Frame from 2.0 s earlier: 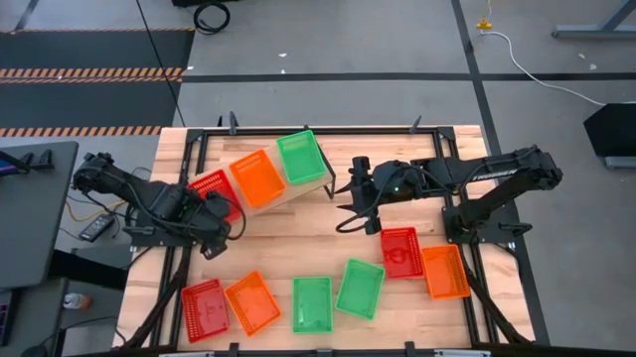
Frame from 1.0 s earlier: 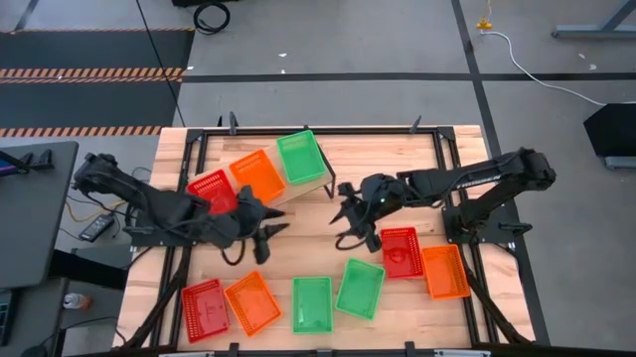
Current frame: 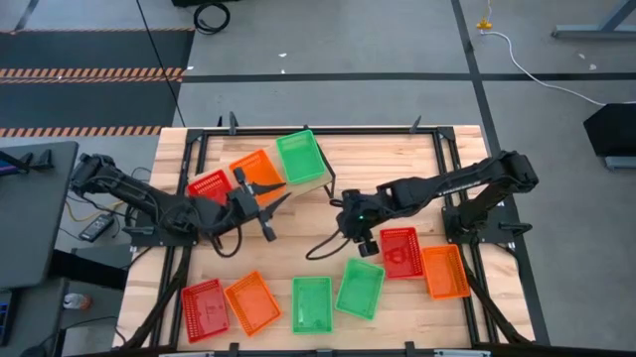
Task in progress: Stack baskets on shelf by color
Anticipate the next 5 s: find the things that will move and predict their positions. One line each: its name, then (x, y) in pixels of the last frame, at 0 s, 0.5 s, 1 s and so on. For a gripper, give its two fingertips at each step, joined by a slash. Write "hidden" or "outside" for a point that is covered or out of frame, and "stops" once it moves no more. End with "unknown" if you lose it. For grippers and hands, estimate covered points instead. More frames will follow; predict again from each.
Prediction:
red plastic basket: (401, 252) (401, 252) (401, 252) (402, 252) (402, 251) (403, 250) (405, 249) (405, 249) (394, 251) (369, 256) (344, 262)
robot's left gripper: (287, 185)/(291, 194) (295, 208)/(296, 218) (292, 224)/(292, 235) (295, 247)/(295, 258) (281, 257)/(281, 268) (280, 256)/(280, 266) (280, 256)/(280, 266) (280, 256)/(280, 266) (280, 256)/(280, 266) (277, 244)/(279, 254) (278, 251)/(280, 261)
robot's right gripper: (343, 238)/(340, 227) (363, 253)/(362, 242) (380, 278)/(380, 264) (404, 283)/(405, 265) (407, 283)/(409, 266) (416, 279)/(418, 262) (419, 288)/(424, 272) (410, 285)/(413, 268) (408, 270)/(409, 263) (384, 257)/(384, 256) (362, 278)/(361, 277)

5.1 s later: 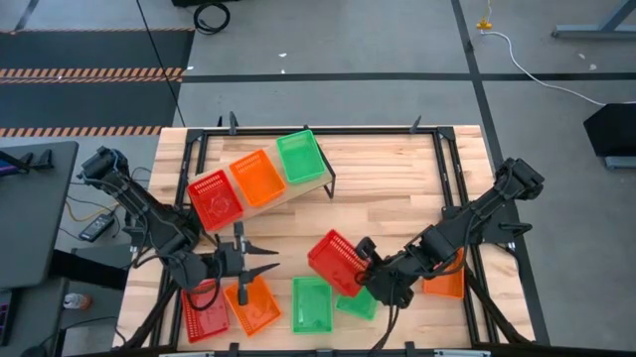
red plastic basket: (339, 263) (335, 300) (332, 317) (329, 318) (325, 317) (325, 313) (325, 308) (322, 290) (317, 270) (285, 219) (235, 189)
robot's left gripper: (279, 253)/(280, 264) (288, 276)/(284, 287) (302, 285)/(293, 299) (303, 297)/(292, 309) (300, 316)/(297, 319) (296, 320)/(295, 320) (297, 318)/(296, 318) (301, 314)/(301, 315) (297, 289)/(296, 290) (285, 242)/(284, 243) (251, 210)/(251, 211)
robot's right gripper: (361, 281)/(360, 280) (363, 321)/(362, 321) (362, 329)/(361, 328) (358, 325)/(357, 324) (351, 317)/(349, 316) (356, 320)/(350, 315) (359, 320)/(345, 309) (347, 272)/(339, 255) (347, 240)/(344, 223) (355, 237)/(352, 220) (357, 236)/(354, 219)

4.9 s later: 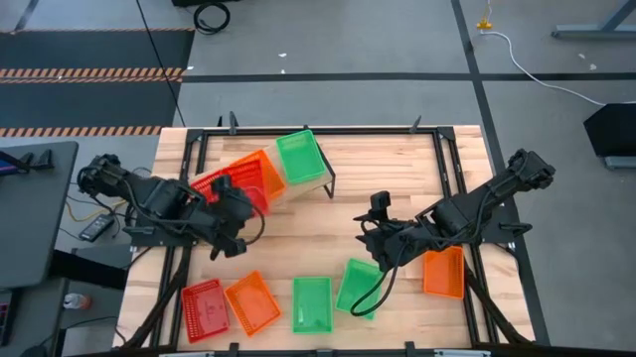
red plastic basket: (238, 189) (219, 189) (217, 197) stops
robot's left gripper: (254, 213)/(254, 214) (237, 212)/(237, 213) (232, 218)/(233, 219) (231, 211)/(231, 212) (230, 212)/(230, 213) (229, 209)/(232, 217) (228, 211)/(231, 218) (231, 214)/(231, 215) (227, 211)/(228, 215) (220, 218)/(223, 224) (223, 215)/(227, 220)
robot's right gripper: (356, 237)/(354, 219) (361, 237)/(359, 220) (361, 240)/(359, 222) (362, 242)/(359, 224) (362, 244)/(360, 227) (363, 247)/(361, 229) stops

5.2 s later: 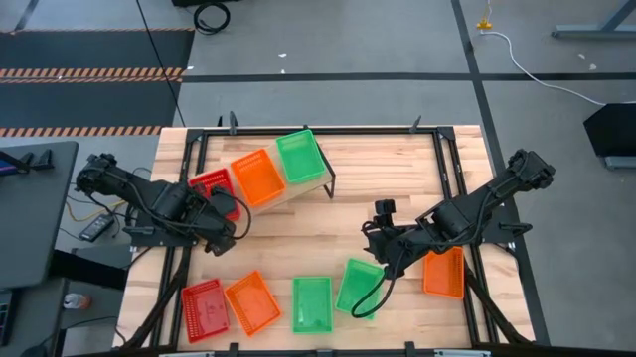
orange plastic basket: (252, 302) (252, 302) (252, 302) (254, 301) (261, 297) (268, 292) (276, 286) (291, 278) (302, 273) stops
green plastic basket: (312, 304) (312, 304) (312, 304) (313, 304) (315, 304) (318, 304) (322, 305) (329, 305) (335, 305) stops
green plastic basket: (360, 289) (360, 289) (360, 289) (360, 289) (361, 289) (362, 289) (364, 290) (372, 291) (378, 293) stops
robot's left gripper: (222, 219)/(225, 224) (239, 234)/(240, 236) (231, 265)/(231, 267) (234, 309)/(234, 311) (233, 330)/(234, 331) (236, 317)/(237, 318) (260, 293)/(260, 294) (275, 274)/(275, 275) (255, 283)/(255, 284) (263, 311)/(263, 311) (265, 292)/(265, 293)
robot's right gripper: (364, 249)/(362, 232) (359, 255)/(357, 238) (341, 274)/(337, 257) (324, 295)/(317, 279) (325, 307)/(318, 291) (328, 307)/(321, 291) (328, 307)/(322, 291) (324, 305)/(320, 287) (317, 309)/(312, 292) (304, 304)/(301, 288) (304, 307)/(301, 291)

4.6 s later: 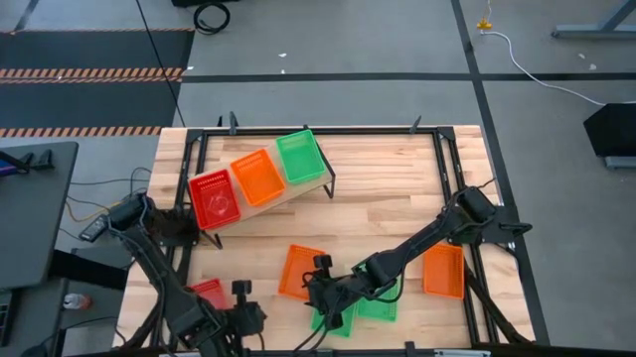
orange plastic basket: (302, 273) (302, 273) (302, 271) (299, 269) (293, 267) (295, 257) (291, 230) (277, 201) (262, 171) (259, 159) (260, 163)
robot's left gripper: (265, 317)/(265, 317) (263, 283)/(263, 283) (266, 273)/(266, 273) (265, 271)/(265, 272) (272, 272)/(272, 274) (271, 283)/(271, 285) (264, 278)/(264, 278) (257, 251)/(257, 252) (262, 236)/(262, 237) (259, 229)/(259, 230) (259, 228)/(259, 228)
robot's right gripper: (305, 303)/(303, 287) (304, 309)/(302, 293) (301, 304)/(300, 290) (302, 301)/(300, 287) (306, 291)/(306, 290) (312, 279)/(311, 279) (310, 251)/(310, 251) (295, 224)/(295, 224) (277, 194)/(277, 194) (274, 181)/(273, 180) (275, 183)/(275, 182)

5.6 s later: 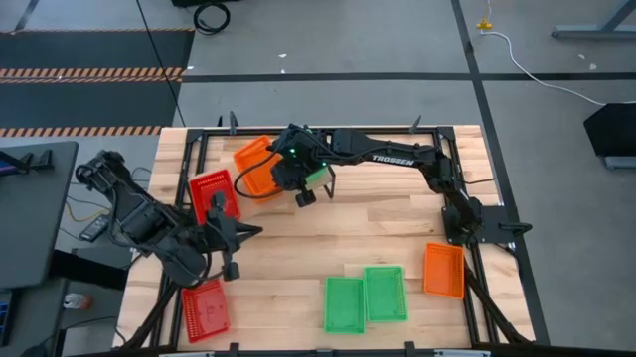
orange plastic basket: (261, 167) (262, 168) (262, 171) (266, 173) (266, 175) (264, 176) (261, 177) stops
robot's left gripper: (262, 228)/(263, 230) (269, 233)/(269, 234) (259, 241)/(259, 242) (256, 245)/(256, 246) (256, 245)/(257, 246) (256, 245)/(257, 246) (256, 245)/(257, 246) (256, 245)/(257, 246) (256, 245)/(257, 246) (258, 243)/(258, 245) (263, 245)/(264, 247)
robot's right gripper: (275, 187)/(273, 181) (275, 188)/(273, 182) (269, 187)/(269, 186) (276, 192)/(275, 189) (279, 203)/(275, 194) (274, 202)/(271, 194) (268, 202)/(267, 201) (267, 207)/(265, 201) (267, 209)/(264, 202) (300, 249)/(297, 241) (341, 292)/(337, 281)

